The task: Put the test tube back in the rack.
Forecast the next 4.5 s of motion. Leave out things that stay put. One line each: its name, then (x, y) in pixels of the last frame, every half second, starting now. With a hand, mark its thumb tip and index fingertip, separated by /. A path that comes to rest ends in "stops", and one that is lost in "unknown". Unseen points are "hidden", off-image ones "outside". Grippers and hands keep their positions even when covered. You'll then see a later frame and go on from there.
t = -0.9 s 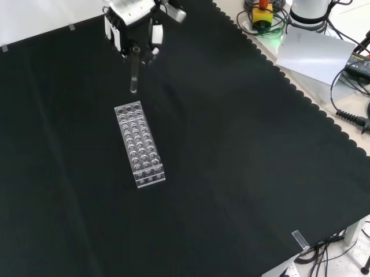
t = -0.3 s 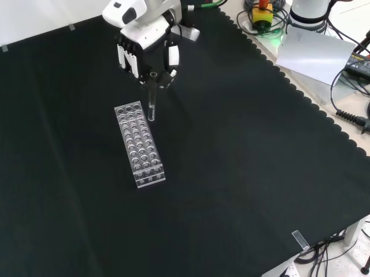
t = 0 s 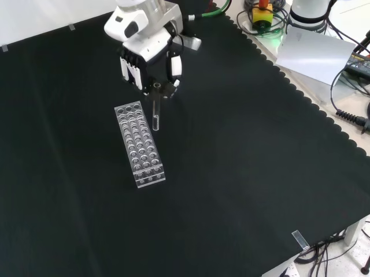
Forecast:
clear test tube: (156, 107) (158, 122) (155, 130) (151, 133) (152, 137) (152, 138) (151, 142) (151, 147) (153, 151) (158, 157)
white and black robot hand: (164, 95)/(151, 95) (165, 110)/(152, 111) (162, 118)/(149, 121) (158, 121)/(145, 125) (158, 125)/(145, 129) (159, 126)/(146, 130) (156, 131)/(144, 135) (156, 135)/(144, 140) (159, 140)/(147, 145) (164, 147)/(152, 151)

